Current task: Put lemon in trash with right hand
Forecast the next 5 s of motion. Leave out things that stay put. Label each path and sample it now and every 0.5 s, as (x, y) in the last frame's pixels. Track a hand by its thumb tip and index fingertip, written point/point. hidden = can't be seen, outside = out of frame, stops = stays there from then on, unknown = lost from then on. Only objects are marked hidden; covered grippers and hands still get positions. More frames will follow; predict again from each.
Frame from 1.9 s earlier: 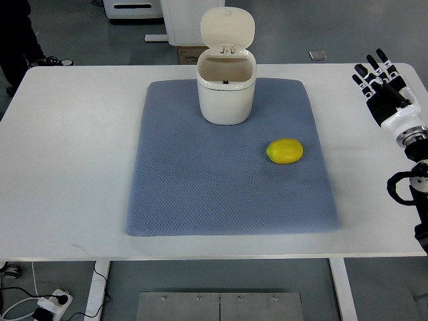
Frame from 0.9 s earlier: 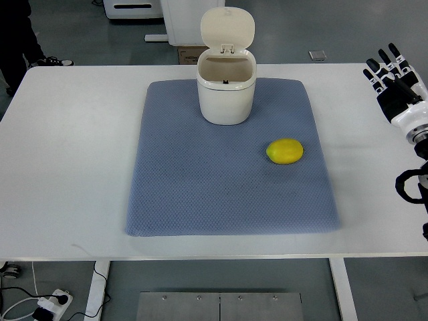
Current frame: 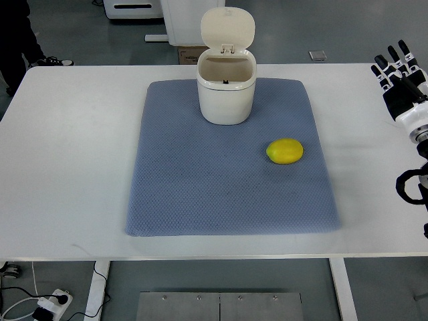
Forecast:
black and white robot hand: (377, 58)/(401, 41) (358, 75)/(380, 49) (339, 92)/(360, 56) (323, 115)/(340, 74) (308, 140)/(319, 93) (295, 160)/(303, 109) (290, 164)/(298, 113) (285, 169)/(293, 117) (282, 170)/(292, 119) (282, 163)/(285, 124) (280, 164)/(280, 130)

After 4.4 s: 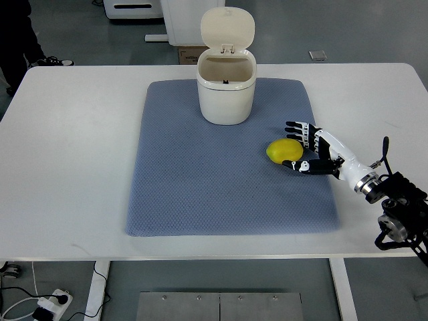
yellow lemon: (285, 151) (285, 151) (286, 153) (285, 139) (282, 117) (274, 84) (267, 52) (240, 48) (229, 50) hidden hidden
black and white robot hand: (283, 162)/(287, 123) (280, 163)/(280, 129) (281, 165)/(280, 135) (280, 149)/(279, 122) (276, 127)/(275, 101) (268, 96)/(267, 69) (260, 65)/(258, 37) (233, 61)/(231, 33) (221, 63)/(219, 35) (222, 70)/(222, 30) (225, 80)/(228, 22)

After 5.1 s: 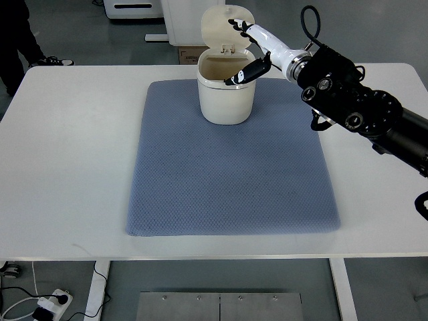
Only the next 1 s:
black and white robot hand: (225, 82)/(229, 21) (258, 69)/(271, 17) (291, 55)/(313, 14)

